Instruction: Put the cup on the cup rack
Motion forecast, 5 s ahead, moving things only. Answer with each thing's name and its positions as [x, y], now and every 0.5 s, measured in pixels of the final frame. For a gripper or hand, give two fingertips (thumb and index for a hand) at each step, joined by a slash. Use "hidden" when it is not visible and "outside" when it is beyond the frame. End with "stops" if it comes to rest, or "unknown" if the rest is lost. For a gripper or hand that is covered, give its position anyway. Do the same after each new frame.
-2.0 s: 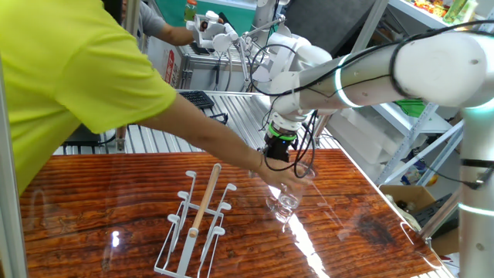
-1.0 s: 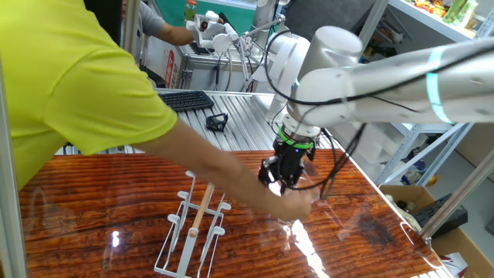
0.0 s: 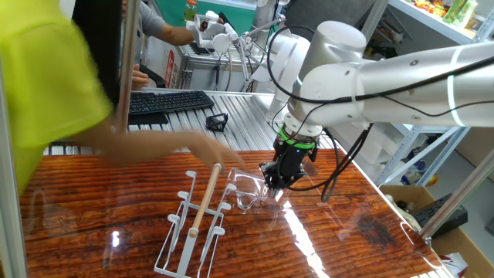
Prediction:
hand of person in yellow shirt: [222, 169]/[247, 167] [145, 87]/[169, 102] outside outside outside outside outside outside outside outside outside
gripper: [269, 197]/[269, 197] [268, 197]/[268, 197] [269, 198]/[269, 198] [268, 197]/[268, 197] [269, 198]/[269, 198] [268, 197]/[268, 197] [268, 198]/[268, 198] [269, 198]/[269, 198] [268, 198]/[268, 198] [265, 193]/[265, 193] [265, 187]/[265, 187]

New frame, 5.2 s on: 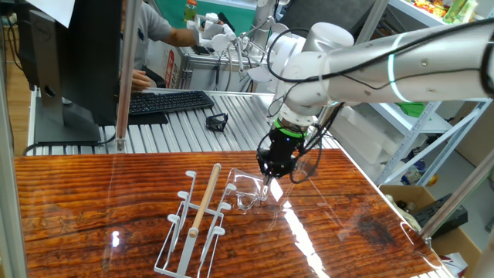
gripper: [263, 184]/[263, 184] [262, 181]/[262, 181] [262, 178]/[262, 178] [261, 176]/[261, 176] [257, 178]/[261, 182] [256, 175]/[262, 184] [255, 176]/[262, 185] [255, 176]/[262, 185] [253, 173]/[264, 186] stops

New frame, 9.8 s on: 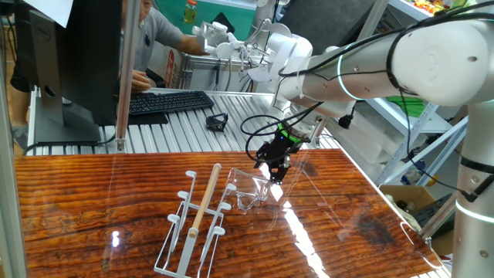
gripper: [255, 169]/[265, 187] [254, 169]/[263, 187] [253, 167]/[263, 188] [253, 168]/[263, 191] [252, 169]/[262, 193] [251, 172]/[261, 196] [251, 173]/[261, 197] [251, 172]/[262, 196] [251, 175]/[261, 194] [250, 174]/[262, 193] [250, 173]/[263, 190]

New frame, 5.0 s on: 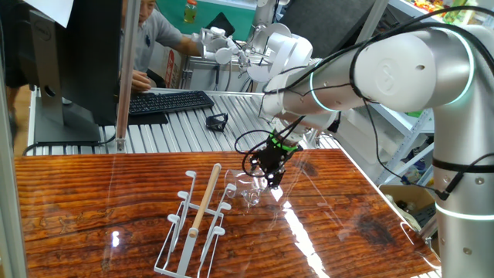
clear glass cup with handle: [245, 185] [248, 183] [252, 182] [256, 185] [258, 184] [259, 184] [261, 184] [263, 178] [262, 168] [258, 169] [253, 175]
gripper: [250, 173]/[263, 190] [251, 169]/[266, 185] [251, 167]/[268, 182] [252, 170]/[270, 184] [252, 173]/[271, 187] [254, 172]/[273, 186] [255, 167]/[276, 181] [258, 162]/[281, 175] [256, 152]/[279, 164] [253, 152]/[277, 165] [248, 156]/[273, 170]

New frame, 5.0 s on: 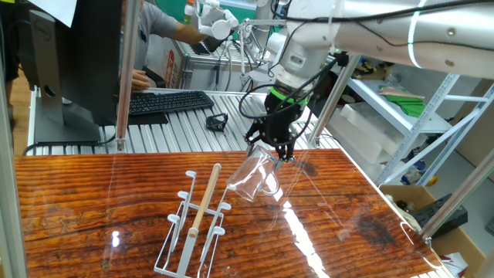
clear glass cup with handle: [253, 175] [249, 176] [242, 180] [239, 185] [235, 189] [233, 194] [232, 195] [230, 196] [229, 197] [228, 199] [228, 201]
gripper: [248, 157]/[273, 170] [243, 157]/[267, 171] [238, 160]/[262, 174] [235, 165]/[258, 179] [231, 169]/[254, 183] [228, 173]/[252, 187] [226, 175]/[249, 189] [224, 177]/[247, 192] [222, 180]/[245, 195] stops

